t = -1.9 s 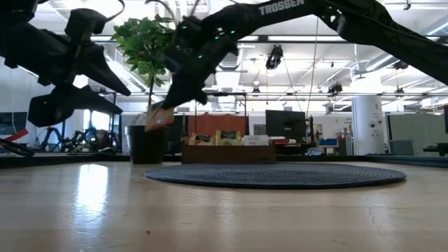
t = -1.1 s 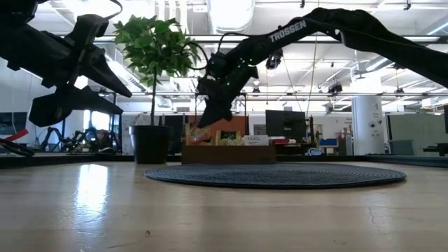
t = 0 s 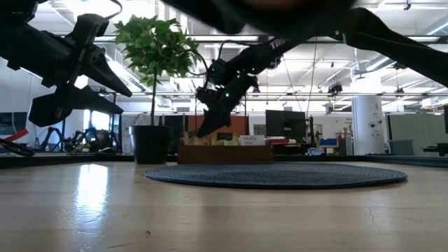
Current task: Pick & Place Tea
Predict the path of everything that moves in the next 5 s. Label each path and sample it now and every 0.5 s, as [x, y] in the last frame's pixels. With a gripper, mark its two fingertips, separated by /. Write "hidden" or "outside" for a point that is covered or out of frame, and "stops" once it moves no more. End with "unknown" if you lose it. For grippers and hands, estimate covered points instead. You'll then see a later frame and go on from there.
yellow tea packet: hidden hidden hidden hidden hidden hidden [22, 177] [39, 176] [46, 172] [88, 172] [129, 171]
robot's left gripper: [124, 109]/[131, 96] [124, 109]/[131, 96] [123, 110]/[131, 97] [102, 118]/[111, 105] outside outside [34, 172]/[48, 166] outside [21, 179]/[34, 176] [77, 183]/[87, 178] [98, 188]/[108, 181]
robot's right gripper: [197, 136]/[197, 136] [200, 144]/[200, 144] [198, 133]/[201, 136] [191, 116]/[193, 120] [183, 88]/[183, 95] [181, 86]/[181, 94] [183, 84]/[183, 92] [169, 84]/[169, 96] [158, 101]/[161, 114] [168, 138]/[176, 152] [159, 143]/[170, 161]

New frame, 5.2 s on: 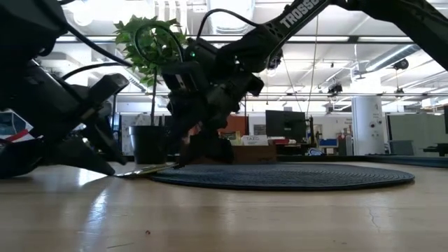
yellow tea packet: [146, 171] [144, 171] [133, 172] [136, 139] [201, 113] [224, 128] [227, 141] stops
round dark woven placemat: [279, 176] [281, 176] [276, 176] [286, 176] [290, 176] stops
robot's left gripper: [107, 190]/[118, 183] [126, 183]/[136, 176] [140, 168]/[150, 160] [148, 130]/[156, 122] [136, 66]/[142, 57] [138, 65]/[143, 56] [138, 64]/[144, 55] [139, 64]/[144, 55] [139, 64]/[144, 55] [160, 55]/[165, 46] [151, 21]/[150, 9]
robot's right gripper: [161, 148]/[173, 165] [164, 158]/[174, 173] [165, 163]/[165, 164] [160, 133]/[160, 133] [209, 91]/[209, 91] [232, 115]/[232, 115] [228, 125]/[228, 125] [239, 139]/[239, 139] [233, 123]/[237, 127] [265, 43]/[266, 51] outside/[342, 6]

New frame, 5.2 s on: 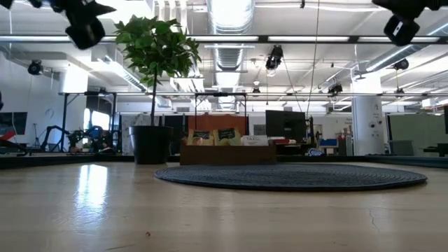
robot's left gripper: [122, 15]/[119, 3] [104, 10]/outside [111, 63]/[107, 53] [110, 65]/[107, 53] [109, 71]/[106, 59] [114, 73]/[109, 69] [115, 74]/[111, 69] stops
robot's right gripper: outside/[368, 3] [363, 3]/[353, 17] [353, 44]/[347, 57] [357, 39]/[351, 52] [356, 42]/[350, 56] [356, 42]/[350, 56] [356, 43]/[350, 56] [364, 37]/[355, 44] [378, 45]/[366, 52] stops

